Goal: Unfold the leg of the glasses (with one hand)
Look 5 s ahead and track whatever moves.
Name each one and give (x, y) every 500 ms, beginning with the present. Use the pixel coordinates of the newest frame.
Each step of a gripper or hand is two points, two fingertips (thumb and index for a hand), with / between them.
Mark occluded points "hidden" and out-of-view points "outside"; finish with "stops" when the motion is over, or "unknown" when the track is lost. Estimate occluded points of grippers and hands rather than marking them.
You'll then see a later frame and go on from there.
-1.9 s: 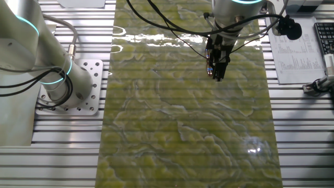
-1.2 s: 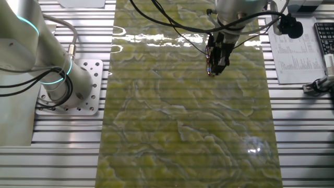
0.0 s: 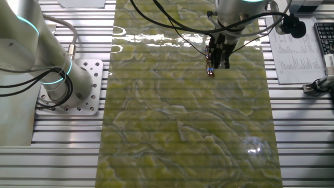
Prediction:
human hand: outside outside outside outside outside outside outside outside outside (134, 0)/(126, 7) (137, 5)/(127, 14)
gripper: (212, 66)/(212, 66) (212, 65)/(212, 65) (212, 66)/(212, 66) (212, 66)/(212, 66) (212, 66)/(212, 66) (212, 66)/(212, 66) (212, 66)/(212, 66) (213, 66)/(213, 66) (215, 65)/(215, 65) (220, 61)/(220, 61) (224, 61)/(224, 61)

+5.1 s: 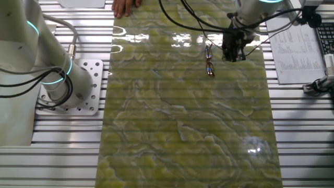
gripper: (224, 60)/(224, 60) (222, 57)/(222, 57) (221, 57)/(221, 57) (221, 57)/(221, 57) (219, 52)/(219, 52) (217, 49)/(217, 49) (215, 52)/(215, 52) (215, 49)/(215, 49) (212, 52)/(212, 52) (208, 59)/(208, 59) (208, 62)/(208, 62)

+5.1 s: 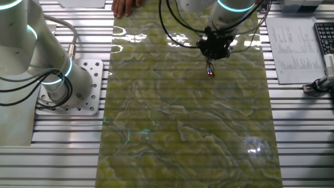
gripper: (208, 61)/(208, 61) (217, 44)/(217, 44) (216, 47)/(216, 47) (216, 49)/(216, 49) (217, 41)/(217, 41) (210, 53)/(215, 55) (212, 46)/(217, 47) (210, 49)/(214, 50) (211, 51)/(211, 51) (208, 52)/(211, 53) (206, 53)/(211, 54)

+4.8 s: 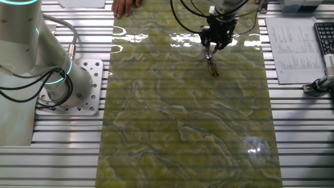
brown-framed glasses: (211, 61) (211, 61) (211, 62) (211, 63) (212, 64) (214, 66) (215, 69) stops
gripper: (207, 52)/(212, 53) (207, 54)/(208, 54) (209, 53)/(209, 53) (211, 53)/(212, 53) (214, 52)/(214, 53) (215, 54)/(216, 54) (217, 55)/(217, 55) (218, 56)/(219, 56) (219, 56)/(219, 56) stops

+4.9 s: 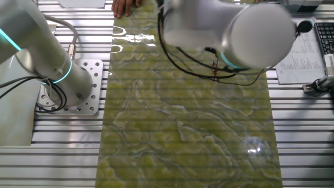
gripper: (219, 54)/(220, 54) (220, 52)/(220, 52) (220, 52)/(220, 52) (220, 48)/(220, 48) (221, 46)/(221, 47) (218, 45)/(224, 48) (219, 39)/(224, 41) (220, 35)/(225, 38) (222, 40)/(227, 42) (223, 47)/(228, 49) (222, 52)/(227, 54)

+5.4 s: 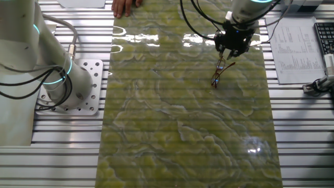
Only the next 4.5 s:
gripper: (222, 57)/(227, 58) (220, 60)/(225, 62) (219, 64)/(224, 65) (217, 67)/(222, 69) (216, 70)/(221, 71) (213, 73)/(218, 74) (213, 74)/(218, 75) (213, 74)/(218, 75) (213, 74)/(218, 75) (215, 76)/(215, 77)

